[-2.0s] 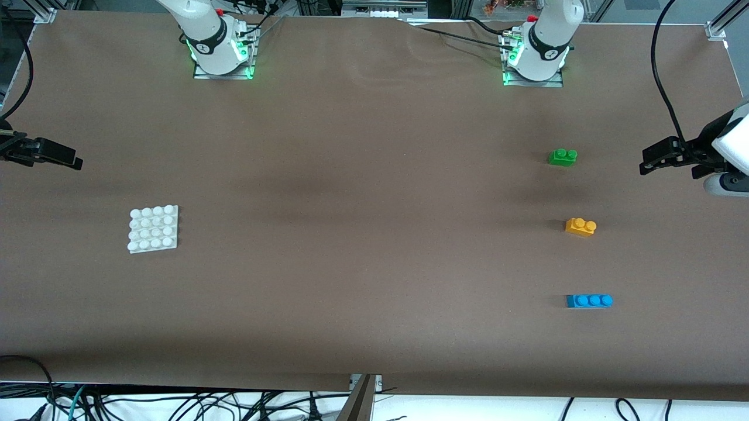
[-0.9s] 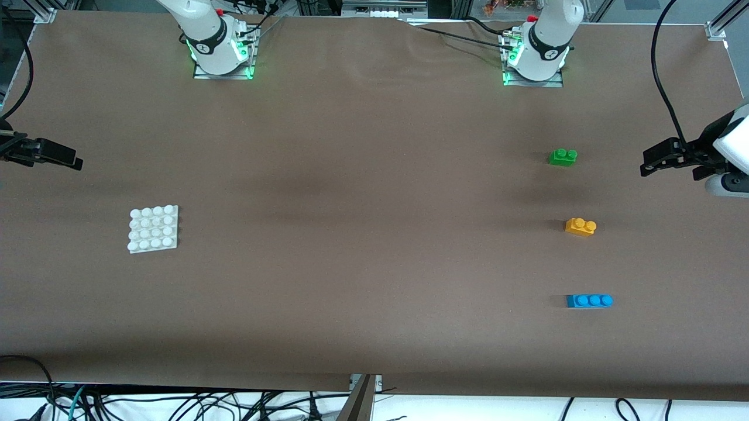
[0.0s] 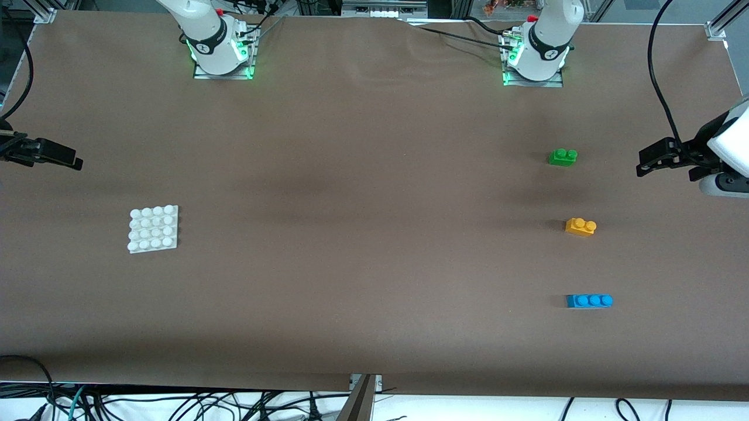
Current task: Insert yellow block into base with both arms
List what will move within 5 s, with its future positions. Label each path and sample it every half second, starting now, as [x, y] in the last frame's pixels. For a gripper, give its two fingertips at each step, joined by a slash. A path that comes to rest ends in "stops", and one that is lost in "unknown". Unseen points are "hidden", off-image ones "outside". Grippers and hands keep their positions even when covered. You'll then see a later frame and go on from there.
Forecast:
robot's right gripper: [35, 162]/[79, 165] [35, 162]/[79, 165] [34, 163]/[78, 166] [34, 163]/[78, 167] [34, 163]/[78, 167] [47, 171]/[89, 175] [74, 201]/[111, 205] [103, 220]/[137, 221] [114, 228]/[147, 228] [118, 227]/[150, 227] [125, 227]/[156, 227]

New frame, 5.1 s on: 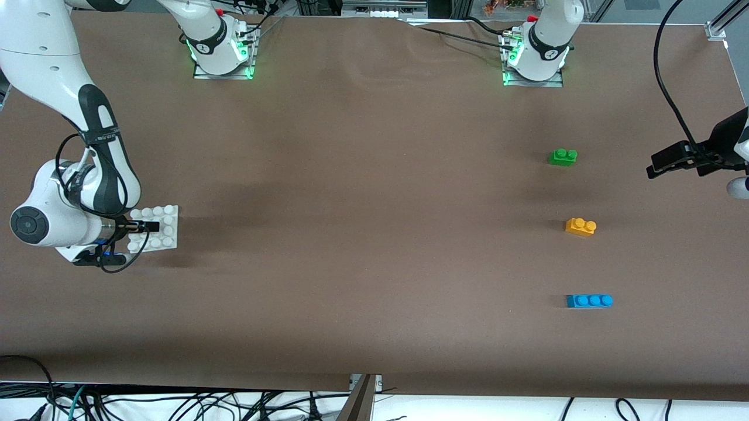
white studded base plate: [153, 229] [153, 229] [162, 230] [196, 232] [232, 234] [270, 232] [306, 227] [323, 223] [340, 220] [350, 218] [350, 218]
robot's right gripper: [125, 227]/[156, 227] [131, 227]/[161, 227] [140, 229]/[170, 229] [171, 234]/[201, 233] [209, 235]/[239, 232] [249, 232]/[279, 232] [287, 224]/[317, 227] [324, 214]/[354, 217] [347, 204]/[377, 206] [336, 214]/[366, 215] [328, 218]/[358, 220]

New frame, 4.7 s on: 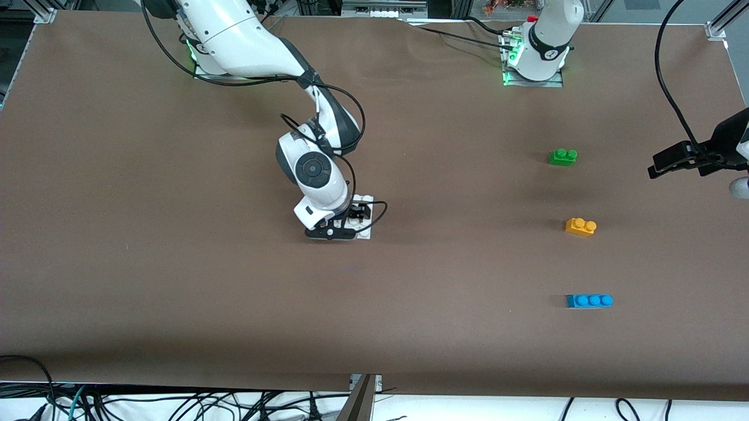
white studded base plate: [350, 218] [350, 218] [353, 215] [367, 208] [382, 201] [387, 198] stops
robot's right gripper: [330, 218]/[360, 219] [328, 218]/[358, 220] [331, 216]/[360, 218] [347, 211]/[376, 212] [361, 203]/[391, 204] [368, 201]/[397, 201] [355, 216]/[387, 215] [277, 258]/[313, 257] [205, 266]/[243, 271] [95, 257]/[133, 270] [10, 219]/[52, 228]

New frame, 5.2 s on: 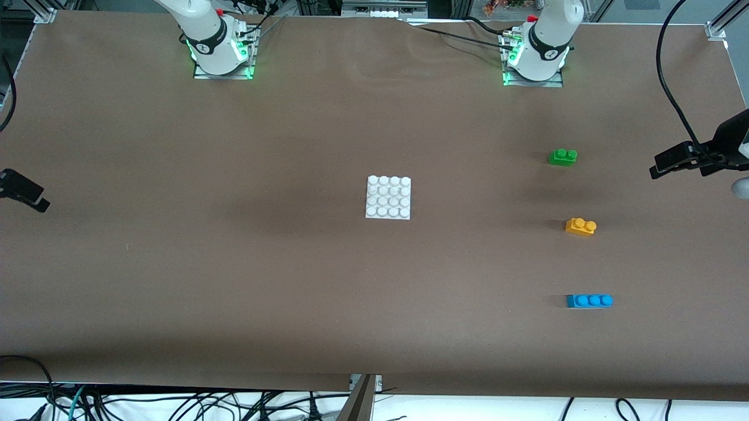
robot's left gripper: [653, 174]/[699, 171] [653, 174]/[699, 171] [652, 175]/[698, 171] [648, 179]/[694, 176] [639, 179]/[684, 176] [626, 174]/[668, 172] [606, 188]/[644, 186] [581, 195]/[615, 195] [569, 203]/[602, 208] [570, 217]/[601, 223] [569, 221]/[599, 227]
robot's right gripper: outside/[44, 207] [16, 182]/[66, 184] [19, 176]/[69, 178] stops

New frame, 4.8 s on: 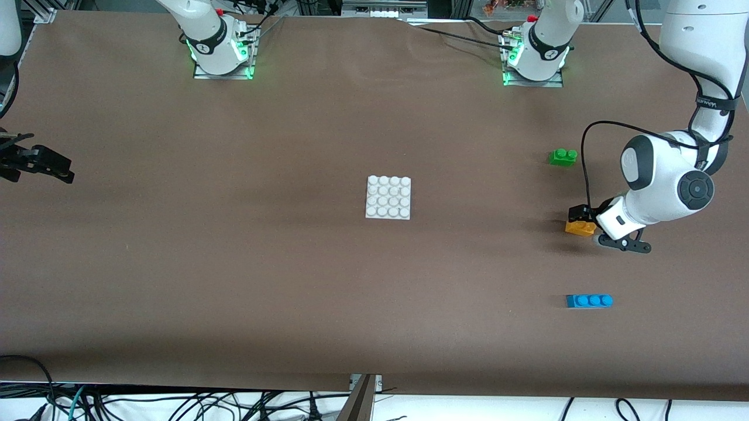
yellow block: [580, 227] [580, 227] [580, 227] [579, 227] [582, 228] [580, 230] [529, 225] [452, 203] [398, 184] [389, 183] [391, 187]
robot's left gripper: [571, 220]/[602, 226] [566, 224]/[596, 230] [565, 224]/[594, 230] [569, 226]/[590, 230] [571, 225]/[592, 229] [573, 226]/[595, 231] [524, 226]/[547, 231] [435, 194]/[458, 196] [384, 176]/[407, 177] [377, 180]/[399, 181] [379, 188]/[400, 189]

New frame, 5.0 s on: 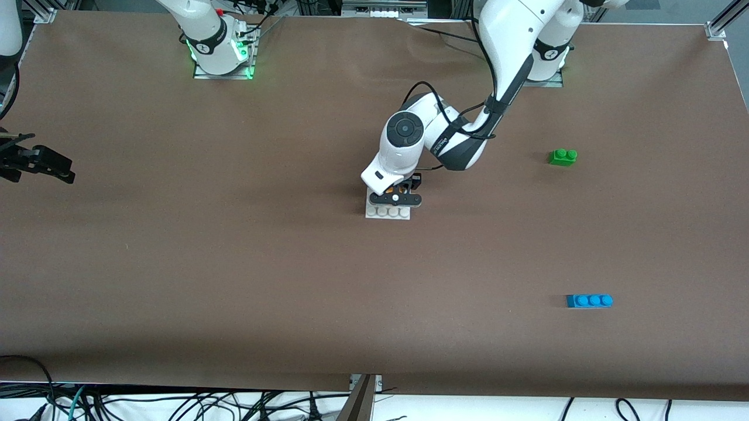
robot's left gripper: [379, 188]/[400, 189] [377, 188]/[399, 189] [376, 187]/[398, 189] [377, 189]/[398, 191] [377, 189]/[398, 191] [377, 189]/[398, 191] [380, 185]/[401, 187] [377, 187]/[407, 189] [386, 188]/[420, 189] [442, 193]/[480, 187] [529, 169]/[574, 166]

